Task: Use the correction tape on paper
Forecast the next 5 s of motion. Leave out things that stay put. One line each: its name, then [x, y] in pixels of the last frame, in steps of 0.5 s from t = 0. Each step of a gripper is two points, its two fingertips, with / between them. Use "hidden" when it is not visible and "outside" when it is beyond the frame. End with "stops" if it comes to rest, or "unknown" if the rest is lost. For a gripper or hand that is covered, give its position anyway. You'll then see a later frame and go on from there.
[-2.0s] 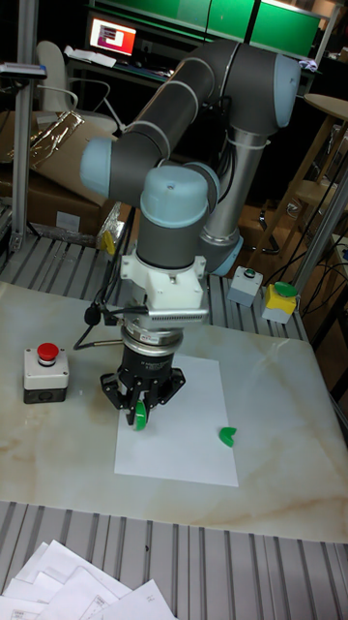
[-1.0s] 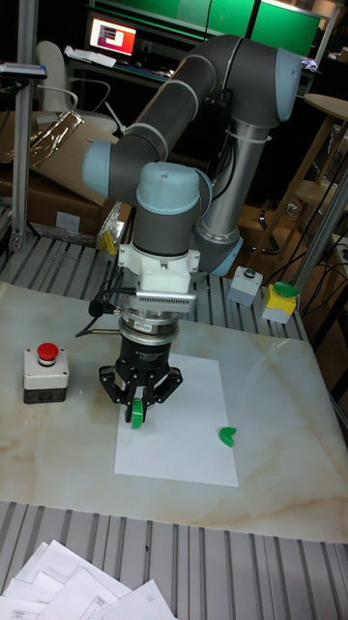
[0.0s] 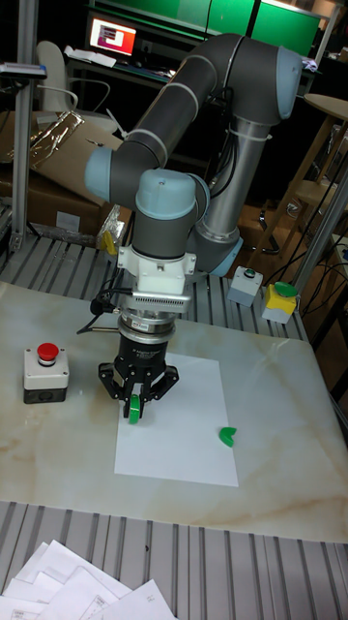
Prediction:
green correction tape dispenser: [134, 409] [134, 410] [134, 411] [134, 414] [133, 417] [133, 419] [134, 425] [134, 431] [134, 436] [134, 433] [134, 429]
black two-finger gripper: [126, 417]/[140, 418] [126, 418]/[140, 419] [126, 419]/[140, 420] [125, 422]/[140, 423] [125, 425]/[139, 426] [125, 428]/[139, 429] [125, 434]/[140, 435] [125, 440]/[140, 440] [126, 446]/[141, 446] [125, 442]/[140, 443] [125, 438]/[140, 438]

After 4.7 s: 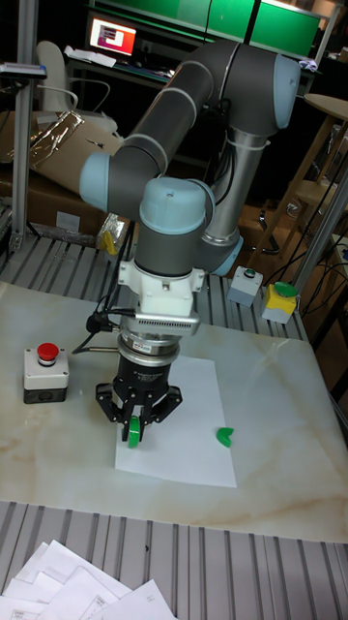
green correction tape dispenser: [133, 432] [134, 427] [134, 422] [135, 417] [134, 414] [134, 411] [134, 411] [133, 416] [133, 421] [132, 426] [132, 431]
black two-finger gripper: [125, 441]/[140, 441] [125, 436]/[140, 436] [125, 431]/[140, 431] [126, 426]/[141, 427] [125, 423]/[140, 423] [125, 420]/[140, 420] [125, 420]/[140, 420] [124, 424]/[139, 424] [124, 429]/[139, 429] [124, 435]/[138, 435] [123, 440]/[138, 441]

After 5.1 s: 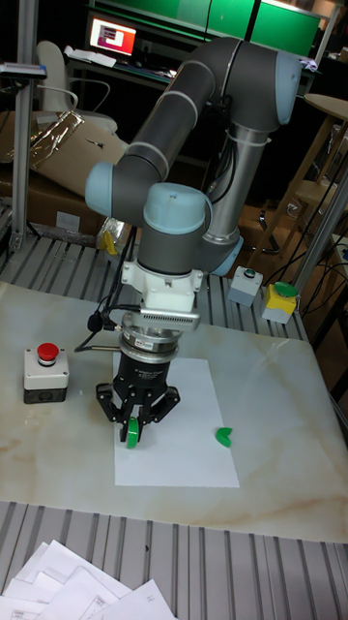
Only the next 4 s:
green correction tape dispenser: [132, 433] [132, 432] [132, 432] [137, 428] [145, 421] [155, 421] [165, 426] [169, 443] [172, 453]
black two-finger gripper: [123, 441]/[138, 442] [123, 441]/[138, 441] [123, 440]/[138, 440] [128, 436]/[143, 436] [137, 430]/[152, 430] [145, 427]/[163, 426] [150, 422]/[170, 422] [149, 412]/[159, 413] [148, 406]/[152, 407]

